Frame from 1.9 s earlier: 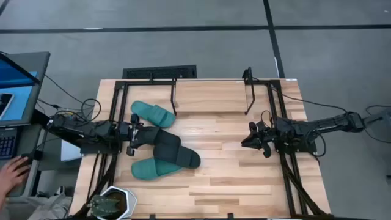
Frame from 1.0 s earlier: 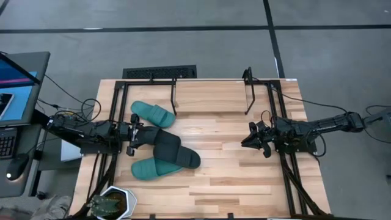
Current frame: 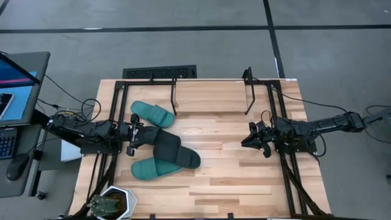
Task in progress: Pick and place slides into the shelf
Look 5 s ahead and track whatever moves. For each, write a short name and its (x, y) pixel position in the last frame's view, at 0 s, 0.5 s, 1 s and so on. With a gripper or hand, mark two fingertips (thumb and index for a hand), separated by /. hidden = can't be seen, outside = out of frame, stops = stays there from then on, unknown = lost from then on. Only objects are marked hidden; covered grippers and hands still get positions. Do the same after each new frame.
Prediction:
robot's left gripper: (153, 131)/(152, 141) (153, 131)/(152, 141) (153, 131)/(152, 141) (153, 131)/(152, 141) (153, 131)/(152, 141) (153, 131)/(152, 141) (153, 131)/(152, 141) (153, 131)/(152, 141) (153, 131)/(152, 141) (153, 131)/(152, 141) (145, 123)/(143, 133)

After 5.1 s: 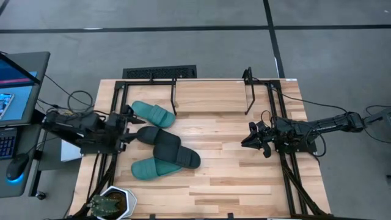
black slide sandal: (177, 156) (177, 156) (177, 156) (177, 156) (177, 156) (177, 156) (180, 155) (184, 149) (194, 130) (197, 100) (193, 74)
robot's left gripper: (148, 123)/(146, 134) (169, 138)/(167, 148) (174, 145)/(171, 155) (176, 143)/(172, 150) (182, 150)/(177, 155) (185, 152)/(180, 157) (184, 154)/(183, 155) (187, 146)/(187, 147) (195, 125)/(195, 125) (194, 90)/(194, 90) (187, 64)/(187, 64)

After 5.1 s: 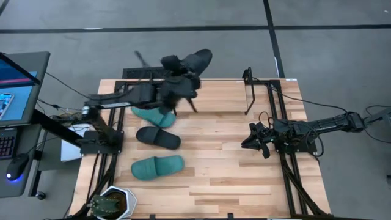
black slide sandal: (192, 69) (199, 76) (200, 85) (195, 93) (191, 93) (187, 94) (185, 95) (185, 95) (186, 95) stops
robot's left gripper: (190, 64)/(190, 64) (205, 70)/(205, 70) (199, 82)/(199, 82) (194, 88)/(194, 88) (188, 90)/(188, 90) (186, 88)/(186, 88) (183, 86)/(184, 87) (182, 86)/(183, 87) (182, 86)/(183, 88) (184, 87)/(185, 91) (187, 90)/(187, 94)

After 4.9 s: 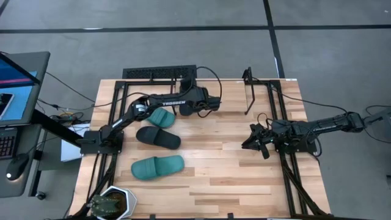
robot's left gripper: (185, 89)/(186, 93) (204, 102)/(203, 107) (197, 106)/(194, 111) (180, 117)/(175, 122) (187, 122)/(183, 127) (197, 83)/(197, 83) (198, 64)/(198, 64) (201, 57)/(201, 57) (196, 67)/(196, 67) (186, 76)/(186, 76) (192, 94)/(192, 94)

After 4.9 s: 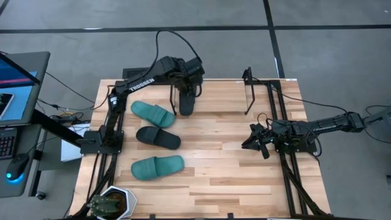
human hand: outside outside outside outside outside (199, 216)/(180, 214) (205, 211)/(187, 206) (206, 204)/(193, 197) (206, 198)/(199, 188) (204, 196)/(197, 186) (202, 194)/(194, 184)
robot's left gripper: (190, 90)/(190, 90) (198, 102)/(198, 102) (207, 102)/(207, 102) (211, 97)/(211, 97) (208, 95)/(208, 95) (206, 93)/(206, 93) (218, 87)/(218, 87) (223, 83)/(223, 83) (221, 80)/(221, 80) (223, 87)/(223, 87) (219, 86)/(219, 86)

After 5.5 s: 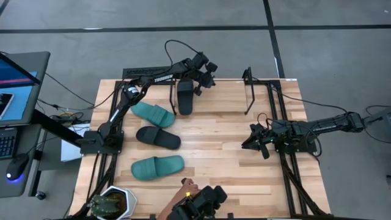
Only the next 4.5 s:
robot's left gripper: (215, 84)/(215, 84) (215, 85)/(215, 85) (225, 80)/(225, 80) (198, 56)/(198, 56) (179, 83)/(179, 83) (175, 94)/(175, 94) (164, 103)/(164, 103) (164, 102)/(164, 102) (158, 114)/(158, 114) (144, 123)/(144, 123)

